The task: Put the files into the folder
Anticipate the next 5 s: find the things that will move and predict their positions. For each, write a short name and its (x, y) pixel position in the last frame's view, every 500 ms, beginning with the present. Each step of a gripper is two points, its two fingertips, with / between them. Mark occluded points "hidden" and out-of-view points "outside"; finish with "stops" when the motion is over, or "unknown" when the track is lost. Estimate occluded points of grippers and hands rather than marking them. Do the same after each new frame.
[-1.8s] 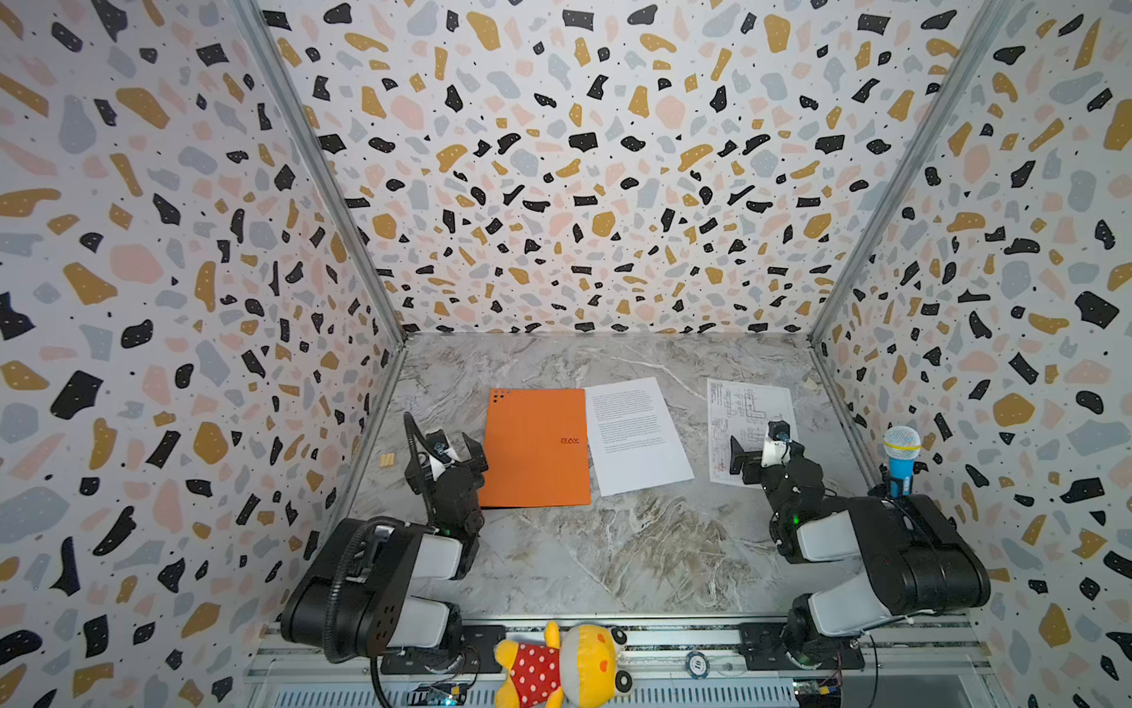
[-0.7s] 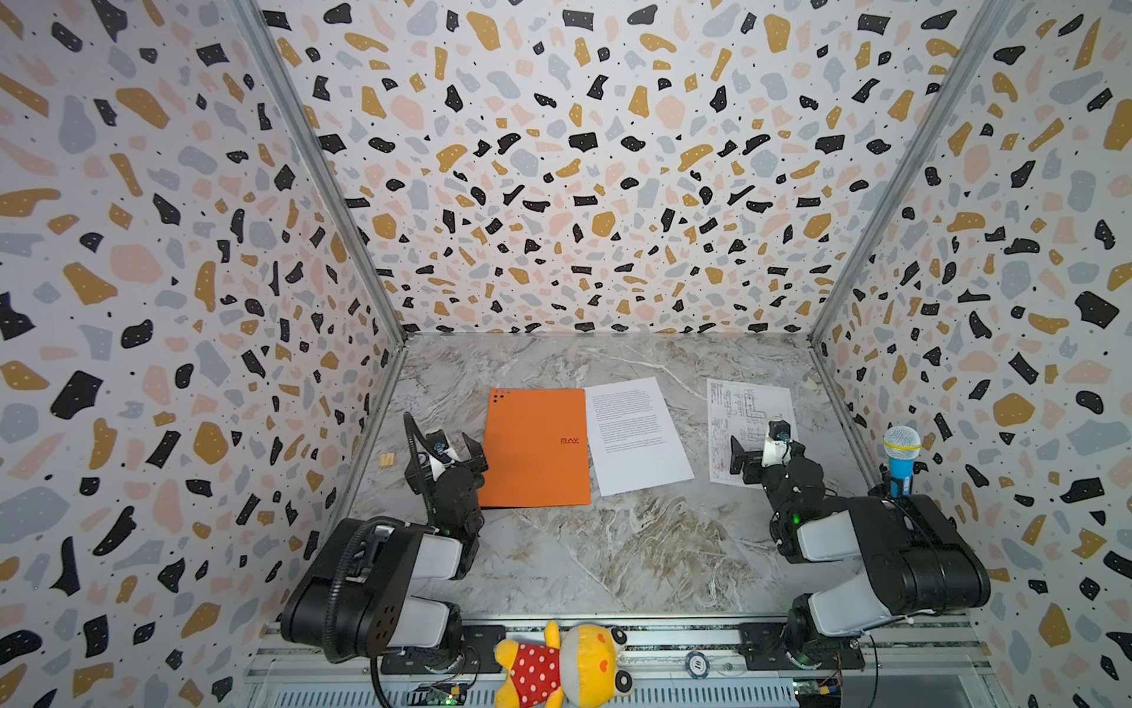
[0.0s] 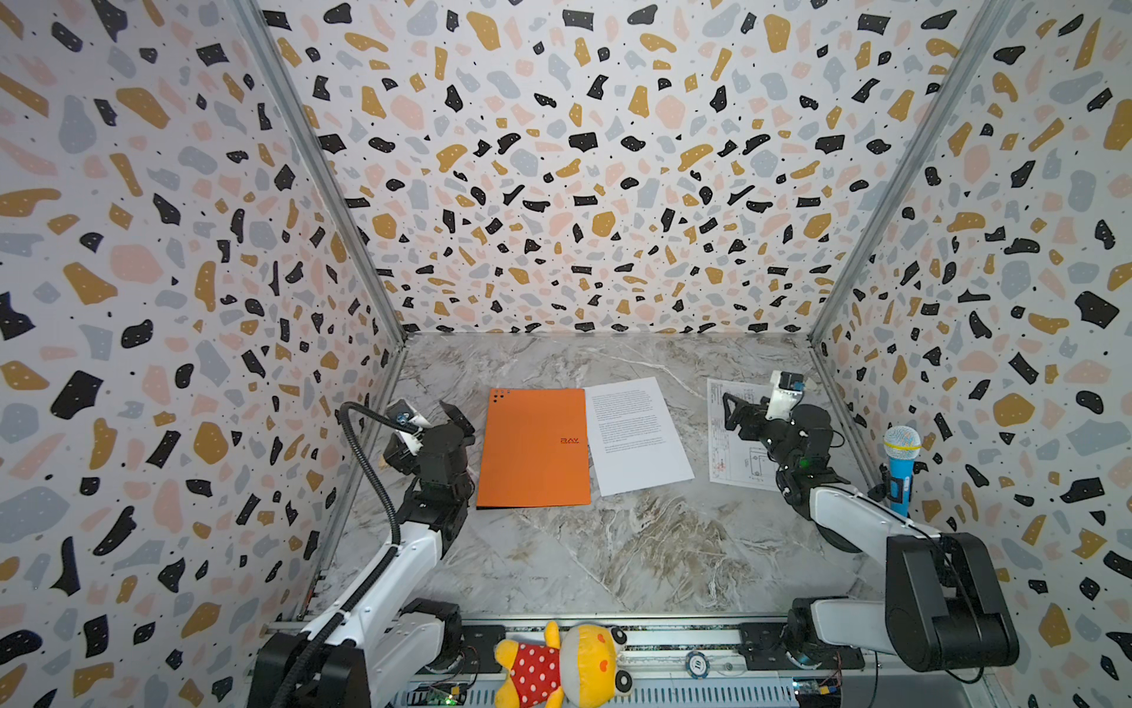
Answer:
orange folder with black interior: (534, 446) (534, 446) (534, 446) (535, 446) (548, 439) (552, 437) (552, 437) (552, 437) (559, 438) (565, 441) (569, 443)
white sheet with printed text: (637, 434) (637, 434) (637, 434) (639, 430) (648, 431) (654, 435) stops
robot's left gripper: (400, 429)/(444, 401) (447, 450)/(487, 429) (469, 463)/(507, 446) (480, 465)/(516, 447) (498, 460)/(535, 445) (498, 453)/(535, 439) (499, 452)/(537, 439) (503, 460)/(539, 447) (509, 459)/(543, 447) (512, 462)/(546, 451) (515, 467)/(549, 456)
robot's right gripper: (720, 396)/(754, 399) (630, 430)/(656, 429) (594, 448)/(620, 448) (607, 441)/(636, 444) (633, 437)/(661, 443) (627, 443)/(656, 449) (588, 445)/(615, 448) (582, 448)/(606, 451) (586, 454)/(609, 459) (592, 457)/(613, 466) (596, 452)/(616, 462)

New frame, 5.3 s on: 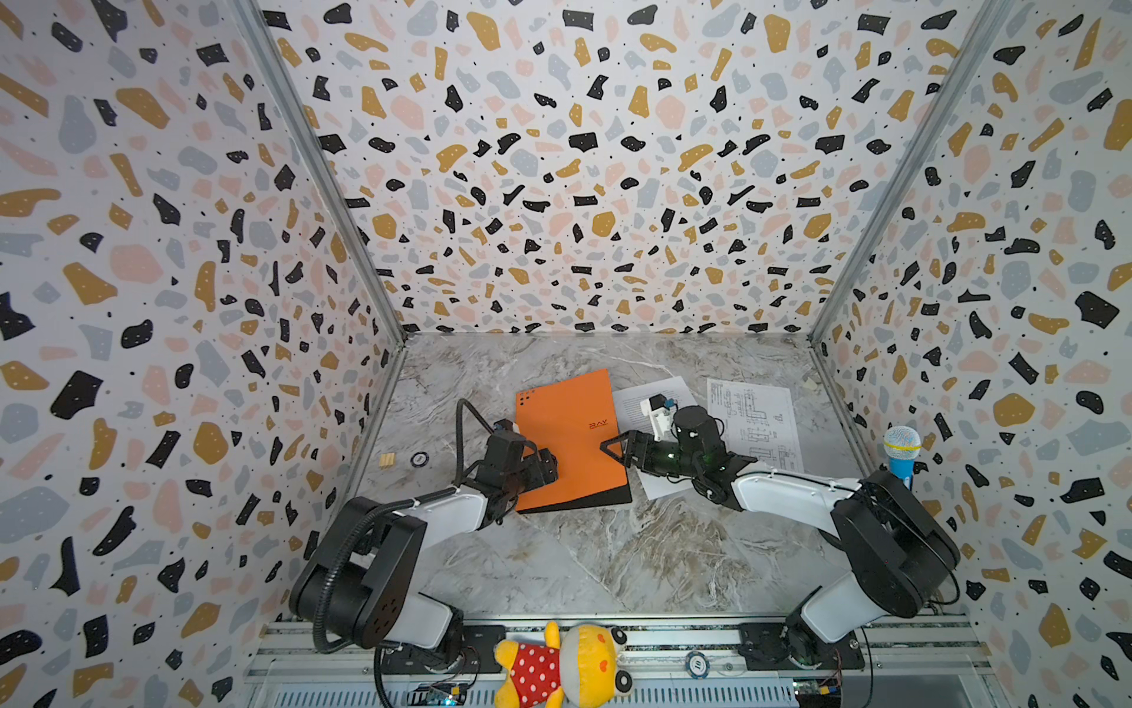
orange folder with black interior: (571, 444) (582, 444) (581, 443) (574, 440) (562, 438) (544, 438) (530, 448) stops
robot's left gripper: (523, 468)/(556, 457) (535, 458)/(567, 449) (524, 454)/(560, 443) (494, 442)/(531, 426) (463, 388)/(504, 368) (432, 372)/(478, 349) (442, 367)/(487, 346) (488, 407)/(505, 399) (522, 430)/(529, 428) (530, 429)/(534, 428) (536, 429)/(537, 429)
robot's right gripper: (600, 446)/(618, 455) (605, 457)/(616, 465) (601, 455)/(611, 462) (578, 430)/(591, 436) (526, 423)/(540, 427) (485, 423)/(500, 427) (482, 425)/(500, 431) (541, 452)/(555, 456) (554, 463)/(566, 467) (558, 466)/(570, 471) (573, 468)/(586, 474)

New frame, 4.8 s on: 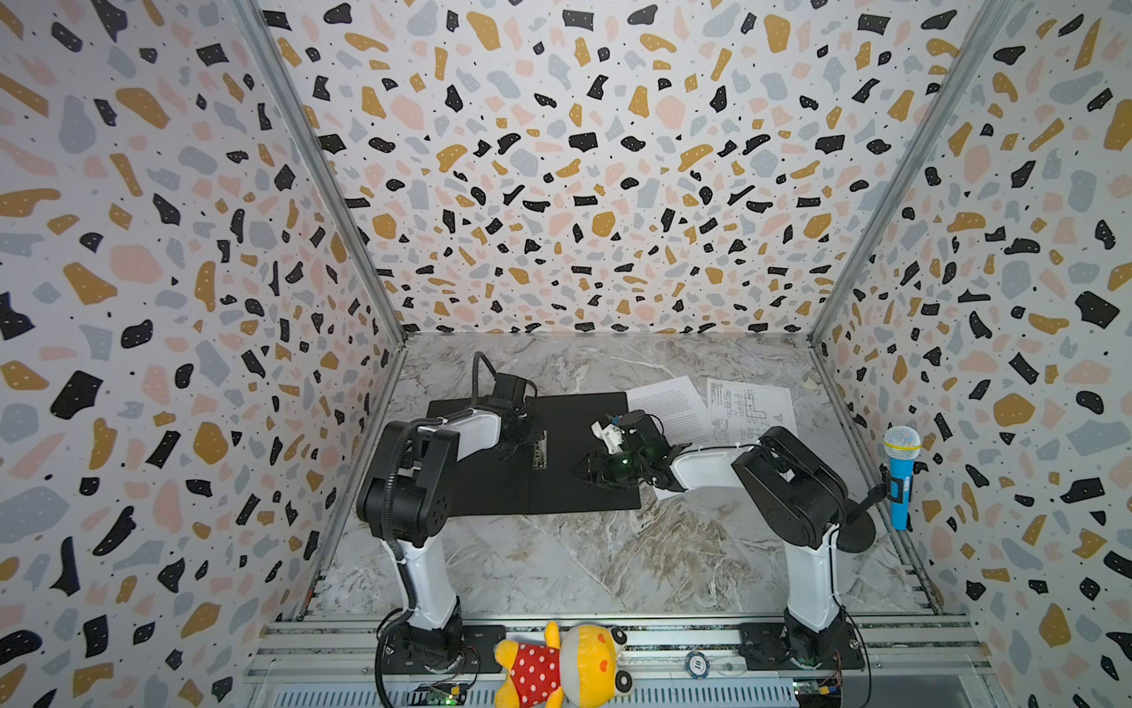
orange folder with black interior: (529, 453) (532, 451) (541, 454) (558, 458) stops
robot's left gripper: (533, 429)/(536, 429) (539, 427)/(539, 427) (545, 430)/(545, 430) (563, 434)/(563, 434) (565, 432)/(569, 429) (561, 428)/(566, 426) (562, 430)/(564, 429) (563, 435)/(565, 435) stops
robot's right gripper: (569, 472)/(582, 477) (581, 466)/(594, 472) (596, 457)/(609, 465) (610, 446)/(623, 454) (594, 466)/(602, 471) (581, 464)/(591, 470) stops

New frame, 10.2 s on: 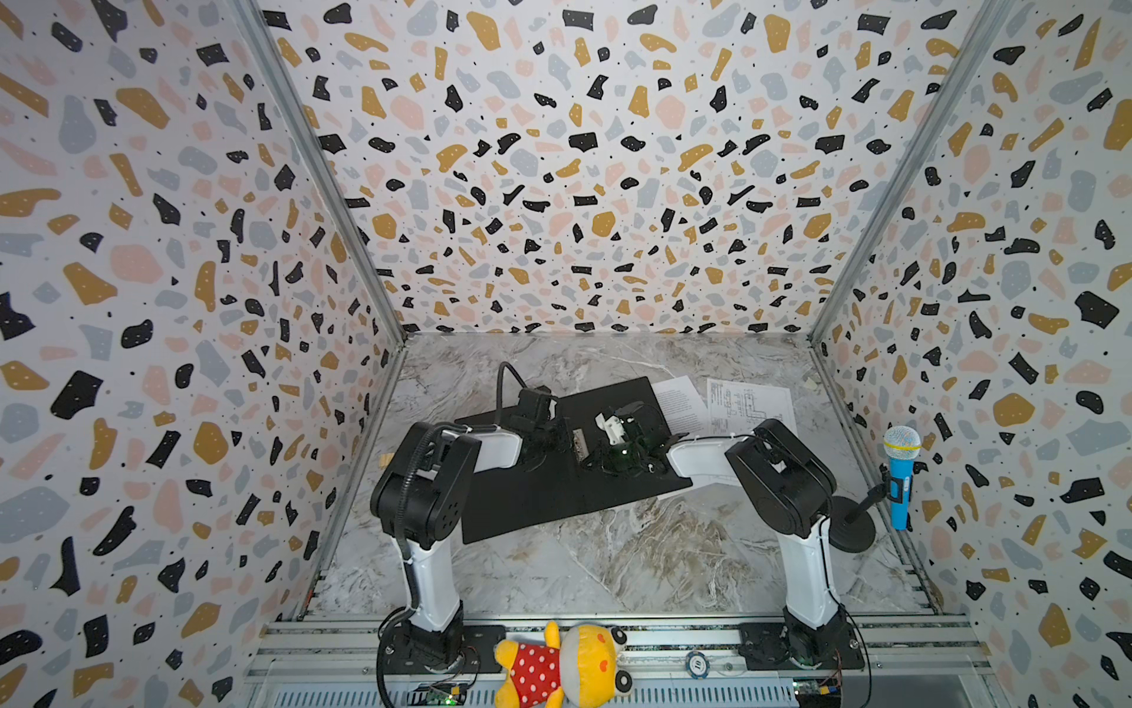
robot's left gripper: (571, 434)/(572, 434) (573, 433)/(573, 433) (574, 433)/(574, 433) (573, 436)/(578, 434) (569, 434)/(585, 429) (569, 440)/(590, 430) (580, 453)/(604, 436) (593, 450)/(614, 428) (594, 456)/(615, 434) (594, 431)/(614, 408) (577, 424)/(600, 402)
robot's right gripper: (583, 466)/(583, 466) (589, 463)/(589, 463) (588, 460)/(588, 460) (584, 455)/(588, 456) (582, 450)/(593, 457) (597, 442)/(613, 451) (654, 439)/(674, 450) (666, 440)/(691, 450) stops

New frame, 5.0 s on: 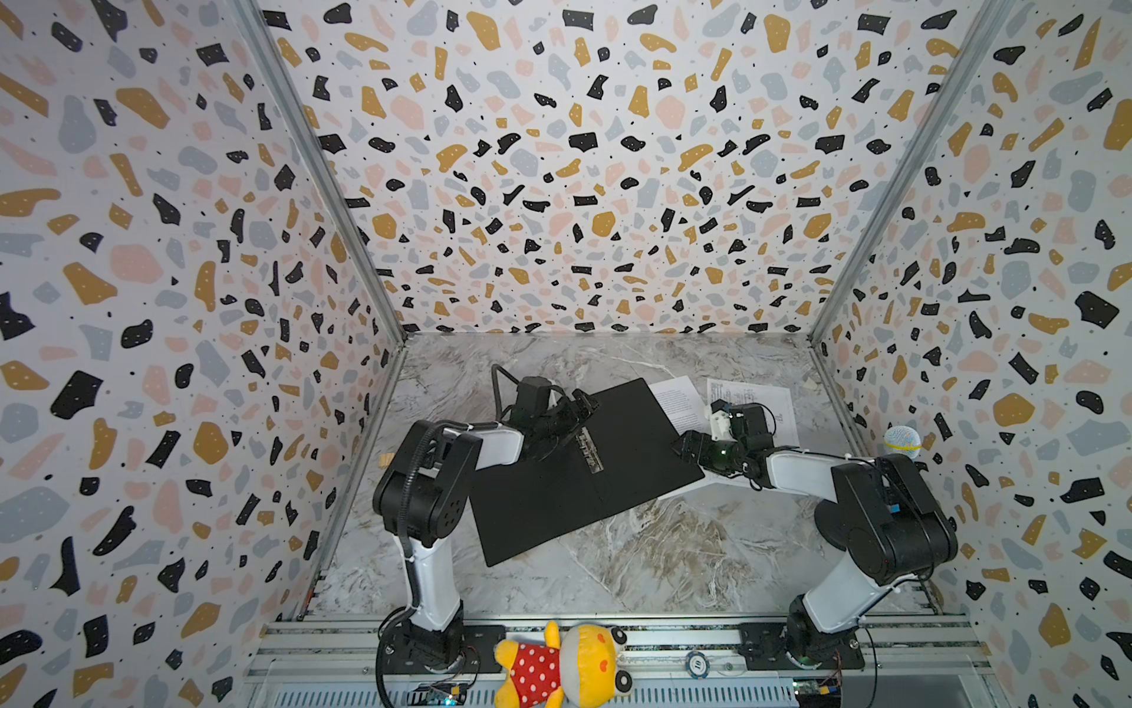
orange folder with black interior: (578, 467) (578, 467) (578, 467) (576, 467) (574, 461) (573, 450) (570, 444) (564, 441) stops
robot's left gripper: (577, 424)/(600, 402) (553, 426)/(582, 408) (491, 469)/(524, 445) (458, 491)/(492, 463) (461, 486)/(494, 460) (464, 462)/(496, 436) (463, 433)/(495, 411) (468, 421)/(501, 400) (511, 405)/(546, 388) (554, 413)/(591, 403) (567, 416)/(603, 408)
robot's right gripper: (669, 445)/(694, 455) (670, 446)/(695, 455) (669, 447)/(693, 456) (667, 446)/(690, 455) (666, 447)/(688, 456) (667, 449)/(688, 457) (659, 455)/(679, 463) (647, 463)/(668, 471) (697, 432)/(724, 443) (706, 447)/(734, 461) (703, 455)/(728, 470)

